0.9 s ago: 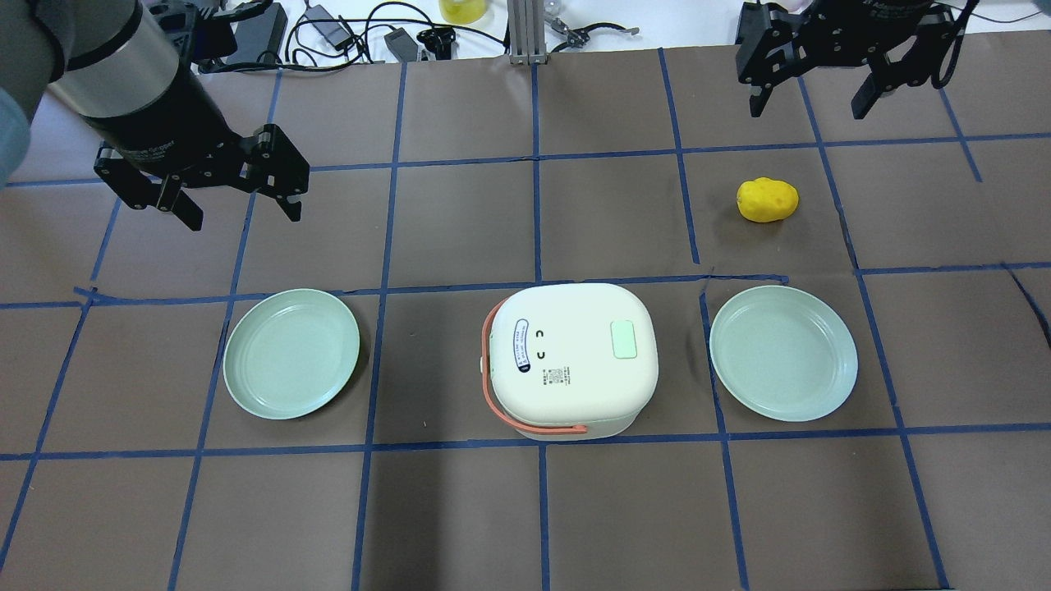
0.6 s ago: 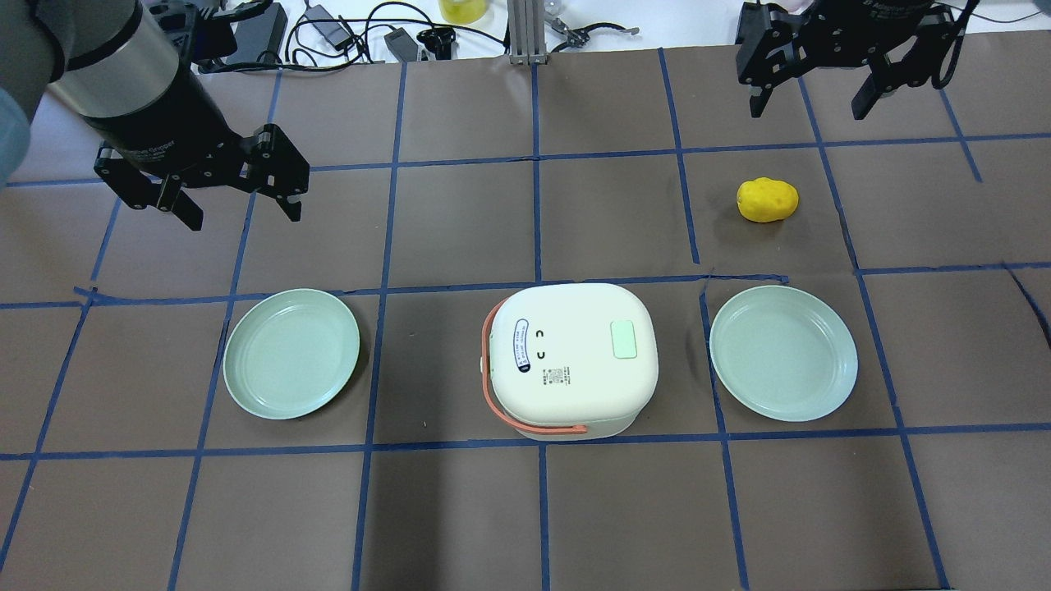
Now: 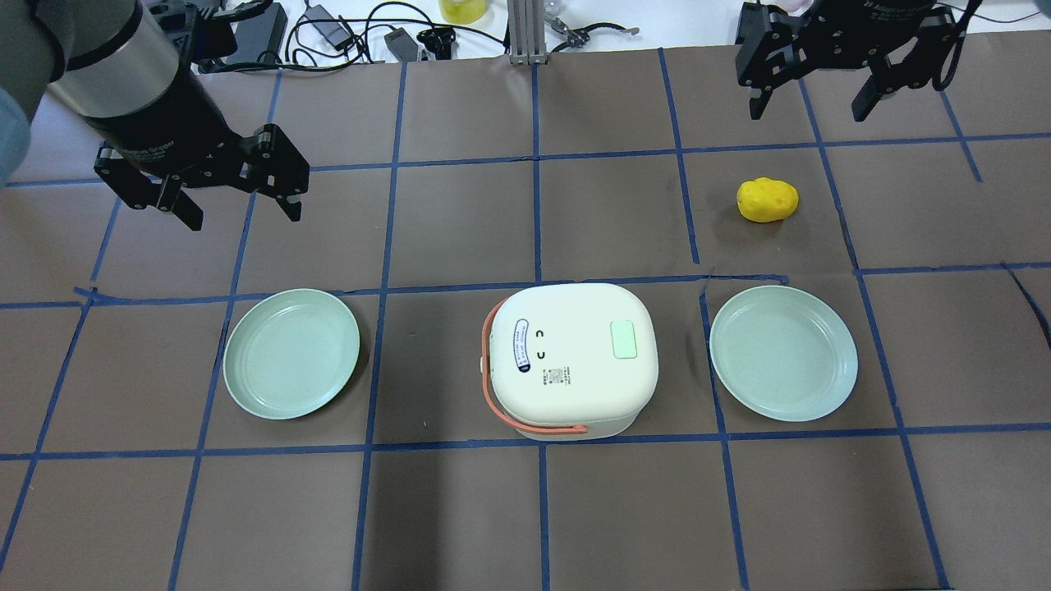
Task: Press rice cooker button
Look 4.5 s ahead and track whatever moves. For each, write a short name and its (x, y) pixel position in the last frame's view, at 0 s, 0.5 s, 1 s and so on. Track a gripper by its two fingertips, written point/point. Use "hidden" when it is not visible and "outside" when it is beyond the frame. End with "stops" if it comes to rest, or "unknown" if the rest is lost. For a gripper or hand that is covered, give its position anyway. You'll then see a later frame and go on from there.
white rice cooker lid: (573, 355) (573, 355) (573, 355) (573, 355) (573, 355) (573, 355) (574, 354) (548, 341) (501, 322) (498, 322)
robot's right gripper: (758, 111)/(853, 112) (756, 117)/(851, 119) (757, 141)/(839, 143) (735, 203)/(741, 203) (659, 271)/(659, 271) (631, 327)/(631, 327) (627, 339)/(627, 339) (621, 273)/(662, 274) (663, 174)/(752, 179) (732, 125)/(825, 125)

